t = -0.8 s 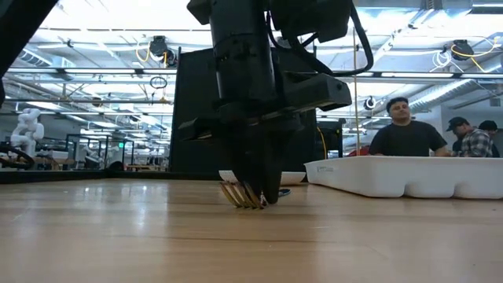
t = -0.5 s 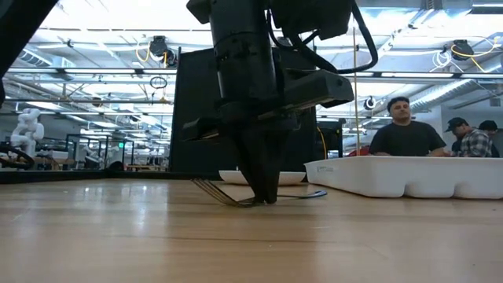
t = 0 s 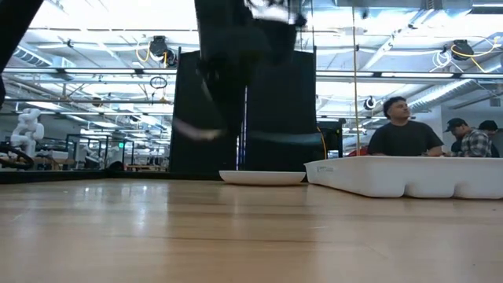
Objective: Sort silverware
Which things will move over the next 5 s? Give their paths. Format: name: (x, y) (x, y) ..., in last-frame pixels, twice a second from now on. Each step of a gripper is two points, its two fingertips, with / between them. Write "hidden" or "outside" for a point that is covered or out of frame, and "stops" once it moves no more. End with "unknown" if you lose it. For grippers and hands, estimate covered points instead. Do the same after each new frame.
iridescent metal fork: (245, 135) (333, 86) (400, 106) (421, 141) (413, 141) hidden hidden hidden hidden hidden hidden
robot's left gripper: (234, 122)/(234, 122) (318, 77)/(318, 77) (386, 93)/(386, 93) (411, 127)/(411, 127) (408, 126)/(408, 126) (410, 123)/(407, 129) (405, 83)/(404, 88) outside outside outside outside

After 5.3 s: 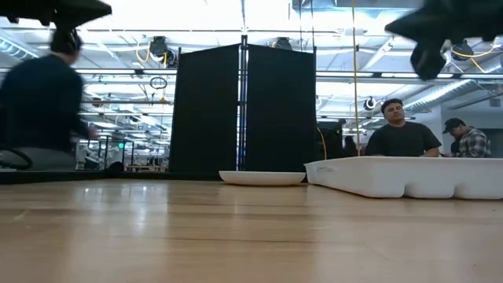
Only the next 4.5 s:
robot's left gripper: outside (123, 14)/(122, 12) (125, 28)/(124, 26) (124, 67)/(124, 65) stops
robot's right gripper: (384, 26)/(384, 26) (381, 81)/(381, 81) (392, 118)/(392, 118) stops

